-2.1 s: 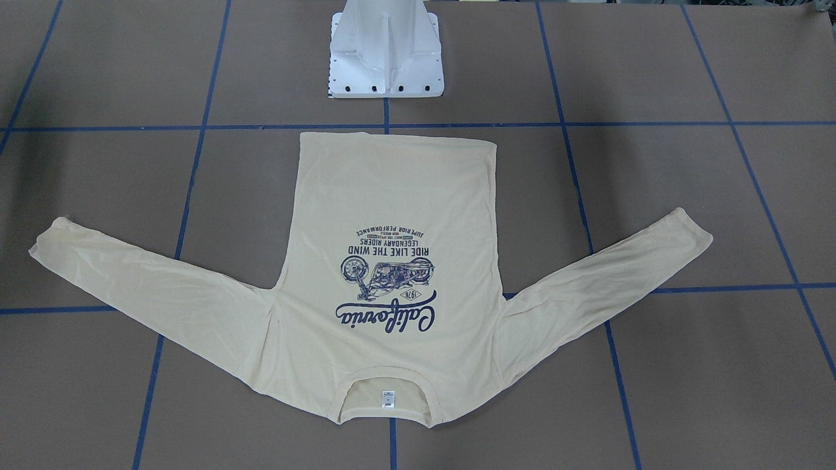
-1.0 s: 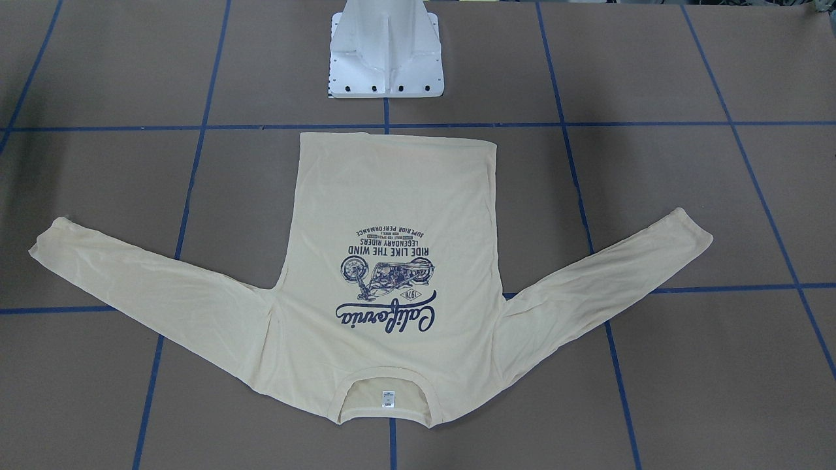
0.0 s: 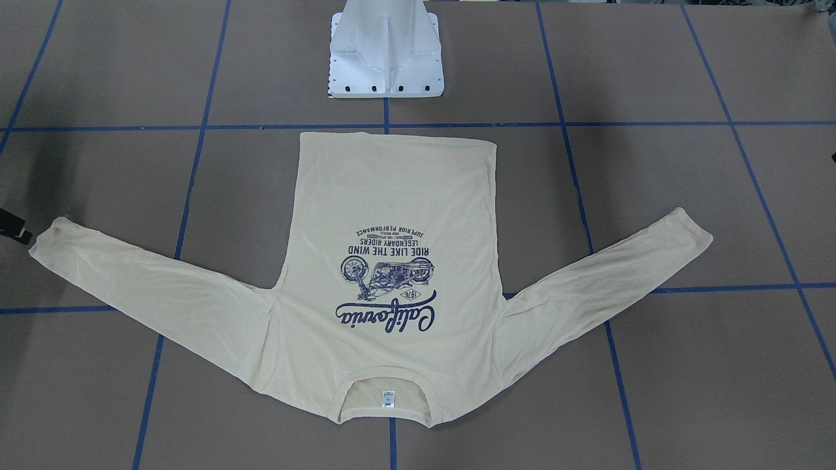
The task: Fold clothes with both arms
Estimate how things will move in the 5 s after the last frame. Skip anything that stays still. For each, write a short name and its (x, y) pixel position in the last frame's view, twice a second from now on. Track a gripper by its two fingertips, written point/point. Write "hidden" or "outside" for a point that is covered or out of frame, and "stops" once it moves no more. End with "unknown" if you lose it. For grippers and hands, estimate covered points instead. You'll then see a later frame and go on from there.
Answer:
cream long-sleeve printed shirt: (384, 286) (384, 286) (384, 286) (384, 286) (384, 286) (384, 286) (386, 286) (396, 287) (413, 286) stops
robot's right gripper: (26, 239)/outside (42, 250)/(2, 244) (45, 251)/(5, 245) (54, 253)/(15, 247) (51, 254)/(21, 249) (42, 254)/(40, 254) (65, 257)/(64, 257) (218, 274)/(217, 274) (402, 287)/(401, 287) (475, 289)/(474, 289) (498, 293)/(497, 293)

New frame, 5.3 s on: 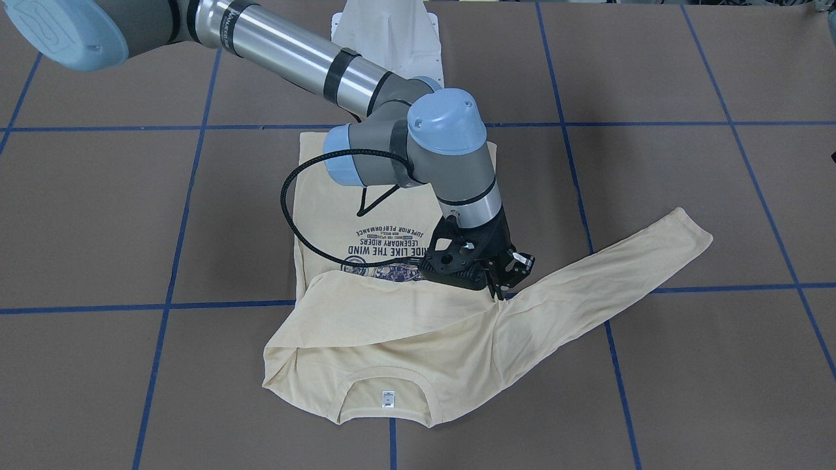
robot's left gripper: outside/(831, 162) (834, 188)/(786, 174) (783, 220)/(741, 206) (743, 237)/(707, 226) (719, 236)/(697, 230) (720, 236)/(697, 230) (719, 238)/(697, 232) (718, 239)/(696, 233) (716, 241)/(694, 235) (704, 239)/(702, 239) (674, 232)/(673, 232)
robot's right gripper: (520, 307)/(497, 302) (527, 301)/(475, 289) (370, 273)/(329, 258) (288, 258)/(249, 245) (283, 257)/(245, 244) (284, 257)/(246, 243) (286, 255)/(247, 242) (289, 253)/(250, 241) (291, 252)/(252, 240) (291, 252)/(252, 239) (264, 248)/(226, 237)

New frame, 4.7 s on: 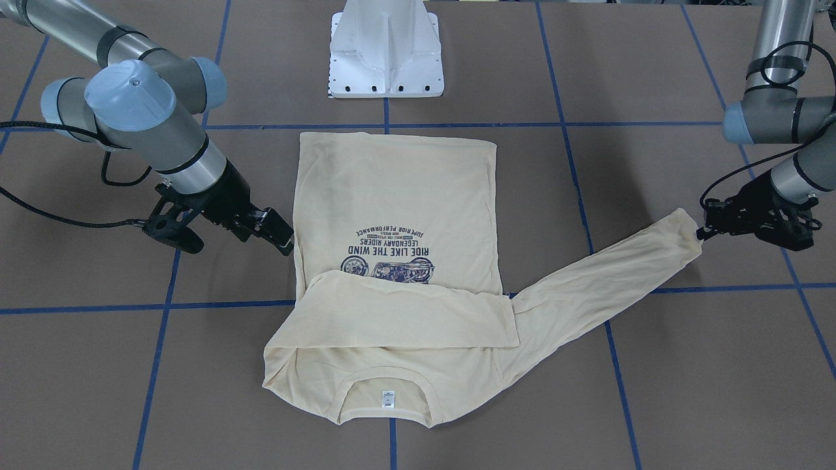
cream long-sleeve printed shirt: (421, 285) (412, 285) (402, 285) (396, 285) stops
robot's left gripper: (700, 238)/(700, 238) (643, 232)/(643, 232) (462, 229)/(461, 229) (329, 238)/(328, 238) (293, 250)/(293, 250) (291, 258)/(288, 258) (321, 239)/(278, 240) (430, 208)/(394, 202) (462, 205)/(427, 198) stops
robot's right gripper: (289, 252)/(250, 240) (243, 247)/(204, 236) (167, 250)/(124, 243) (146, 249)/(102, 243) (146, 250)/(102, 243) (145, 249)/(101, 243) (183, 234)/(143, 225) (293, 187)/(261, 176) (321, 158)/(294, 144) (327, 148)/(302, 133) (320, 146)/(294, 130)

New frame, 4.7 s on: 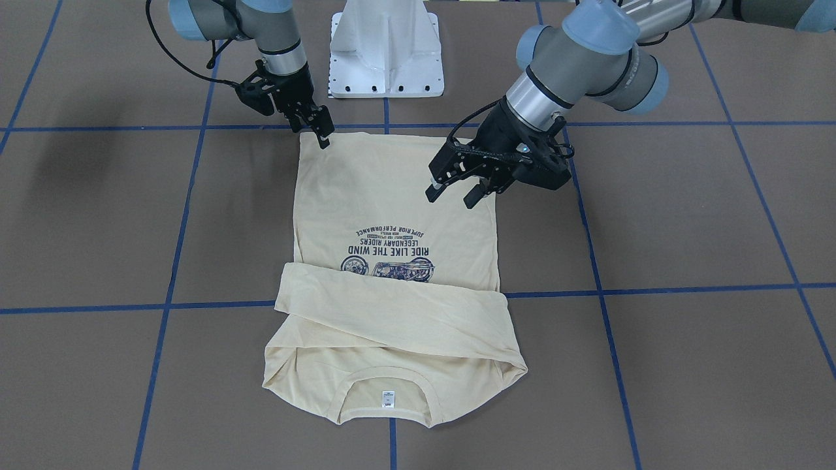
cream long-sleeve printed shirt: (395, 285) (395, 285) (395, 285) (395, 285) (392, 280) (390, 276) (388, 273) (387, 272) stops
robot's left gripper: (464, 207)/(428, 200) (465, 208)/(429, 202) (465, 210)/(430, 204) (465, 211)/(430, 205) (466, 211)/(431, 205) (488, 210)/(455, 208) (491, 169)/(461, 173) (483, 141)/(455, 147) (486, 133)/(459, 140) (485, 135)/(461, 142) (479, 138)/(467, 142)
robot's right gripper: (325, 148)/(299, 133) (320, 145)/(294, 129) (319, 143)/(298, 130) (315, 142)/(303, 135) (308, 139)/(307, 138) (304, 126)/(303, 126) (294, 115)/(294, 115) stops

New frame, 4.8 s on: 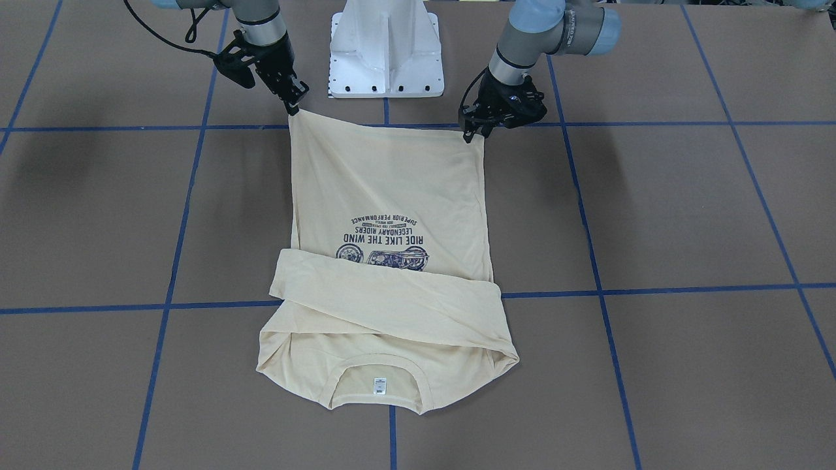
cream long-sleeve printed shirt: (387, 272) (390, 258) (392, 245) (395, 239) (396, 252) (397, 266) (397, 278) (398, 284) stops
robot's left gripper: (484, 137)/(463, 142) (474, 138)/(474, 138) (484, 116)/(483, 116) (477, 85)/(477, 85) (473, 103)/(472, 103) (496, 185)/(496, 185) (516, 234)/(515, 234) (517, 280)/(517, 280) (523, 309)/(523, 309) (526, 317)/(525, 318) (546, 329)/(538, 333)
robot's right gripper: (294, 114)/(294, 114) (295, 114)/(295, 114) (296, 111)/(296, 111) (292, 90)/(292, 90) (302, 120)/(302, 120) (279, 204)/(279, 204) (275, 268)/(275, 268) (290, 307)/(290, 307) (292, 333)/(291, 333) (296, 341)/(295, 340) (318, 353)/(284, 331)

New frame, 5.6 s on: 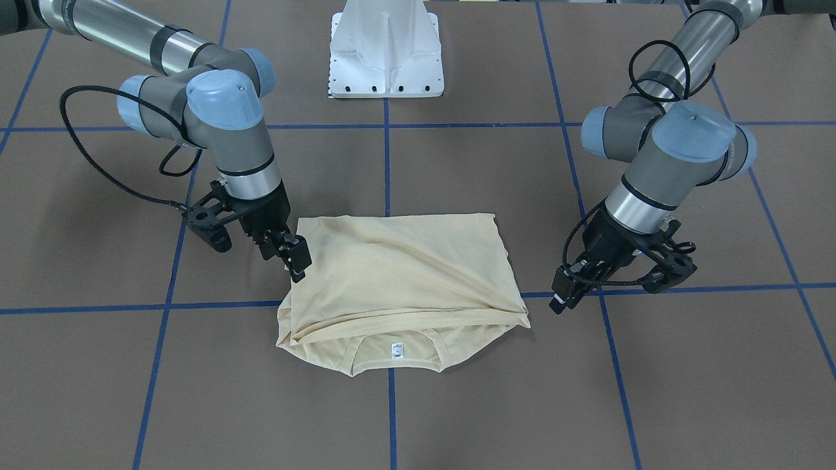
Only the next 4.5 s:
cream long-sleeve printed shirt: (400, 290) (400, 290) (400, 290) (400, 290) (400, 290) (387, 276) (373, 260) (362, 233) (351, 206) (344, 185)
robot's left gripper: (566, 309)/(554, 313) (559, 288)/(545, 290) (572, 281)/(554, 279) (584, 290)/(566, 289) (588, 289)/(570, 288) (590, 288)/(573, 287) (575, 264)/(558, 261) (550, 214)/(530, 207) (535, 181)/(499, 171) (496, 161)/(462, 158)
robot's right gripper: (297, 283)/(270, 262) (302, 264)/(277, 243) (305, 247)/(279, 227) (310, 233)/(285, 214) (307, 229)/(290, 217) (300, 221)/(300, 220) (283, 177)/(282, 177) (307, 92)/(307, 91) (313, 74)/(296, 64) (303, 108)/(276, 87)

